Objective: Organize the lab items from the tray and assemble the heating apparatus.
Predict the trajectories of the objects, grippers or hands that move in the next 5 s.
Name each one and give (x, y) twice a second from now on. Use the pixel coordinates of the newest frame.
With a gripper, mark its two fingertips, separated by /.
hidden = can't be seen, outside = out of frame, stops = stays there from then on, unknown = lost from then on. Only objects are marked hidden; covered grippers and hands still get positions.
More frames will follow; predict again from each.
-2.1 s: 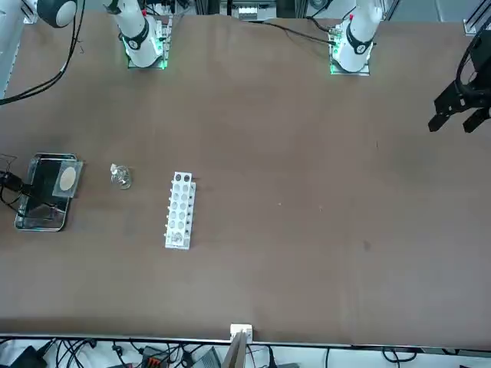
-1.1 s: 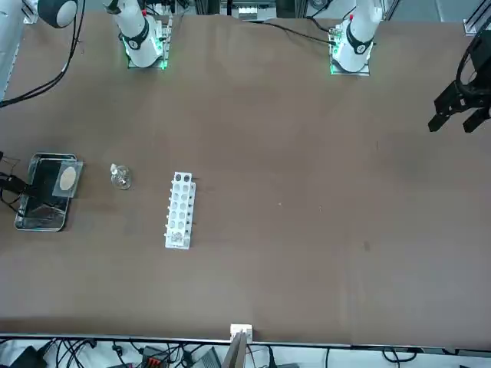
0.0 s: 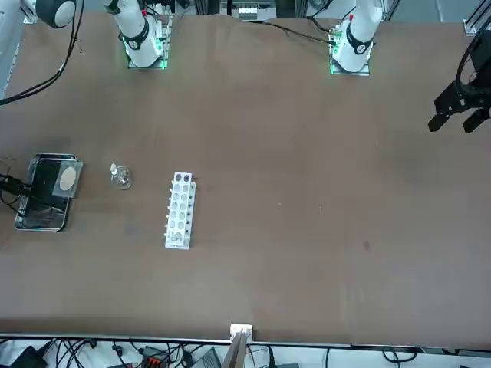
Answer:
black wire tripod stand: (25, 199) (25, 199) (24, 199) (22, 200) (20, 202) (12, 202) (10, 202) (43, 194) (71, 184) (91, 177) (101, 175)
left gripper: (34, 195)/(36, 191) (33, 195)/(35, 191) (31, 195)/(34, 191) (29, 197)/(31, 192) (27, 199)/(30, 195) (22, 201)/(25, 197) (23, 202)/(25, 198) (54, 195)/(57, 191) (82, 187)/(84, 184) (102, 181)/(104, 178) (110, 180)/(113, 177)

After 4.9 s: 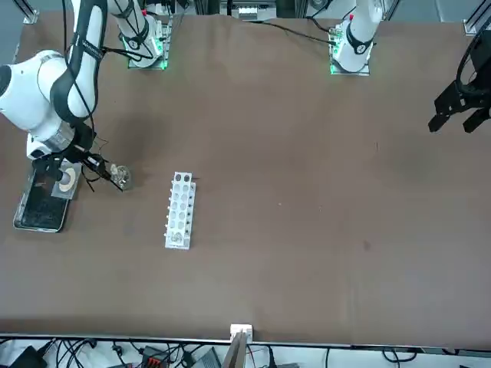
black wire tripod stand: (99, 176) (105, 175) (110, 175) (111, 174) (117, 174) stops
left gripper: (108, 179)/(111, 176) (114, 180)/(117, 177) (118, 180)/(121, 177) (119, 179)/(122, 176) (121, 182)/(124, 179) (121, 184)/(126, 180) (101, 186)/(106, 181) (76, 187)/(80, 181) (51, 187)/(54, 182) (50, 178)/(53, 173) (45, 174)/(48, 169)

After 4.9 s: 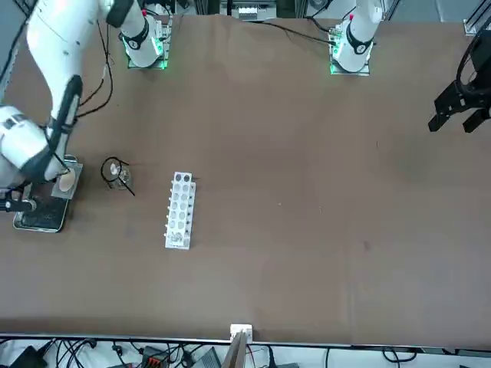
left gripper: (44, 173)/(48, 169) (47, 174)/(50, 170) (51, 176)/(54, 172) (57, 178)/(60, 174) (60, 180)/(63, 175) (63, 182)/(65, 176) (64, 184)/(65, 178) stops

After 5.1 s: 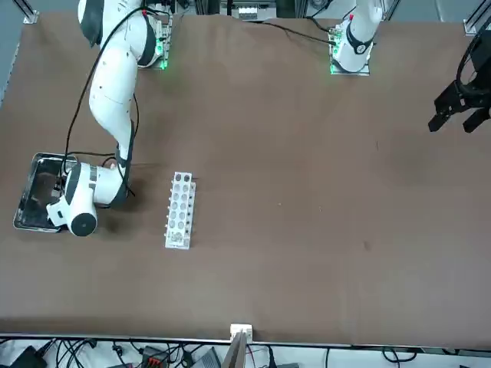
wire gauze with white centre: (68, 180) (68, 180) (67, 180) (66, 179) (65, 179) (65, 180) (63, 181) (52, 180) (47, 179) (44, 179) (33, 177)
left gripper: (66, 186)/(66, 180) (66, 186)/(66, 180) (65, 185)/(65, 181) (65, 184)/(65, 181) (65, 185)/(65, 182) (65, 186)/(65, 183) (63, 186)/(63, 183) (52, 186)/(52, 183) (47, 186)/(47, 183) (44, 186)/(44, 183) (30, 184)/(30, 181)

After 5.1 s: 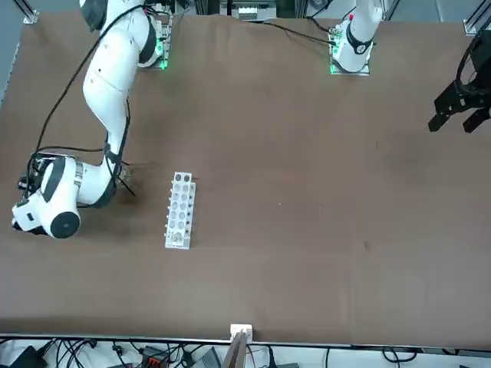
wire gauze with white centre: (29, 176) (33, 172) (36, 167) (55, 168) (72, 170) (83, 173) (93, 172) (104, 170) (106, 168) stops
left gripper: (26, 183)/(26, 180) (32, 176)/(32, 173) (38, 170)/(38, 167) (58, 166)/(58, 163) (76, 165)/(76, 162) (89, 168)/(89, 165) (100, 168)/(100, 165) (110, 167)/(110, 164) (112, 165)/(112, 162) stops

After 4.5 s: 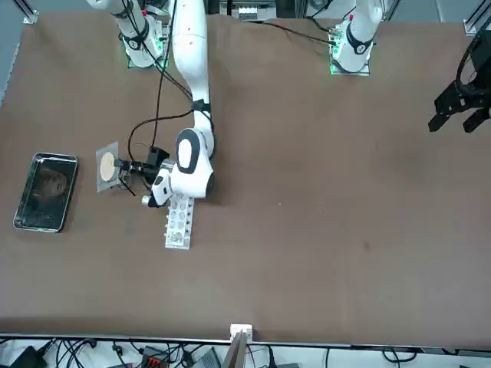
left gripper: (114, 164)/(114, 161) (115, 164)/(115, 161) (116, 164)/(116, 161) (116, 165)/(116, 160) (115, 164)/(115, 158) (108, 159)/(108, 153) (88, 148)/(88, 140) (62, 134)/(63, 126) (48, 140)/(49, 132) (34, 146)/(36, 139) (25, 156)/(26, 148)

